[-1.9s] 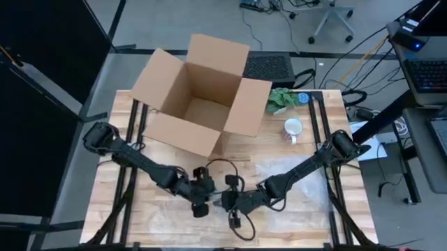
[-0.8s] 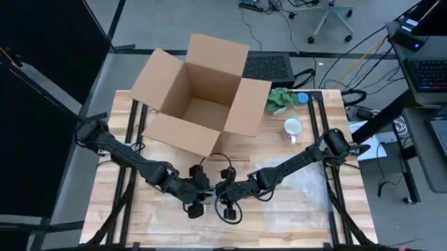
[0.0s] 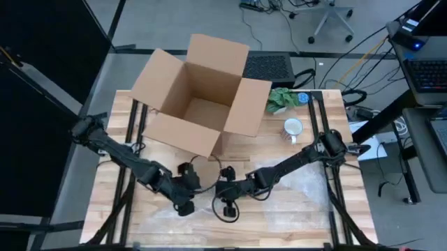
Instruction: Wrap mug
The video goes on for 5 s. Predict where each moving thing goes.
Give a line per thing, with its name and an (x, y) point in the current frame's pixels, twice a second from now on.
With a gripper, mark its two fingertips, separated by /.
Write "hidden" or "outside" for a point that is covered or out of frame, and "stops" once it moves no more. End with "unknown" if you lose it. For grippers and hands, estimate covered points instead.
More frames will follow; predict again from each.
left gripper: (201, 190)/(200, 193) (196, 201)/(194, 204) (203, 193)/(202, 196) (203, 193)/(202, 196) (200, 188)/(199, 194) (196, 184)/(195, 196) (205, 191)/(204, 203) (207, 193)/(206, 204) (207, 198)/(205, 208) (204, 205)/(202, 212) (206, 207)/(205, 211)
right gripper: (214, 192)/(214, 195) (214, 192)/(215, 195) (209, 191)/(210, 194) (200, 192)/(200, 195) (197, 192)/(198, 195) (197, 192)/(198, 195) (197, 193)/(198, 196) (198, 194)/(198, 197) (197, 198)/(198, 201) stops

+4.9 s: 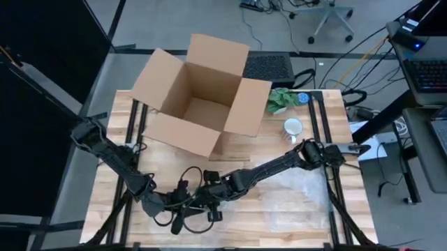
left gripper: (205, 206)/(204, 211) (209, 208)/(208, 211) (210, 207)/(209, 211) (210, 207)/(210, 211) (210, 207)/(210, 212) (210, 207)/(210, 212) (210, 207)/(210, 212) (210, 207)/(210, 212) (210, 205)/(209, 210) (210, 202)/(209, 207) (213, 203)/(212, 207)
right gripper: (194, 197)/(195, 200) (195, 197)/(196, 201) (200, 188)/(202, 196) (207, 187)/(210, 197) (217, 197)/(220, 208) (227, 206)/(231, 219) (217, 209)/(223, 221) (210, 207)/(215, 217) stops

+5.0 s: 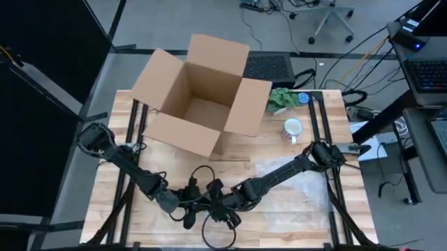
clear bubble wrap sheet: (191, 219) (193, 219) (193, 219) (193, 219) (196, 217) (201, 217) (206, 217) stops
right gripper: (210, 206)/(213, 214) (212, 204)/(217, 215) (208, 216)/(214, 226) (206, 215)/(209, 220) (206, 212)/(209, 216) (209, 212)/(211, 217) (211, 215)/(214, 219) stops

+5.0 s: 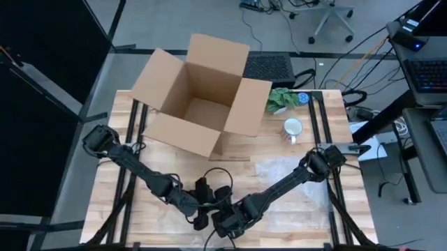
left gripper: (219, 201)/(219, 205) (217, 205)/(216, 210) (219, 201)/(218, 207) (220, 197)/(219, 204) (219, 197)/(219, 204) (188, 220)/(188, 225) (194, 238)/(193, 247) (200, 246)/(198, 250) (202, 242)/(201, 247) (202, 223)/(203, 230) (203, 214)/(205, 220)
right gripper: (212, 213)/(216, 220) (216, 203)/(220, 213) (219, 200)/(222, 211) (221, 197)/(225, 208) (222, 204)/(226, 215) (227, 206)/(231, 218) (232, 214)/(236, 226) (241, 223)/(244, 237) (246, 227)/(248, 240) (244, 225)/(246, 235) (243, 222)/(244, 230)

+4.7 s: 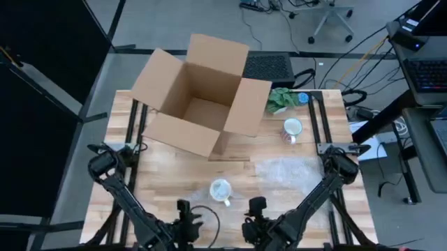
clear bubble wrap sheet: (212, 215) (214, 213) (216, 211) (218, 206) (219, 200) (220, 196) (219, 195) stops
left gripper: (202, 215)/(203, 223) (204, 212)/(206, 218) (207, 209)/(208, 214) (210, 203)/(212, 207) (215, 195)/(216, 198) (216, 192)/(217, 195) (217, 185)/(219, 189) (218, 176)/(221, 184) (217, 175)/(221, 185) (206, 177)/(208, 186) (192, 183)/(193, 192)
right gripper: (244, 224)/(245, 233) (242, 221)/(243, 228) (240, 219)/(241, 223) (237, 213)/(238, 217) (233, 205)/(234, 209) (227, 200)/(229, 204) (228, 201)/(230, 207) (226, 205)/(229, 212) (218, 206)/(220, 211) (215, 206)/(217, 210) (214, 205)/(216, 209)

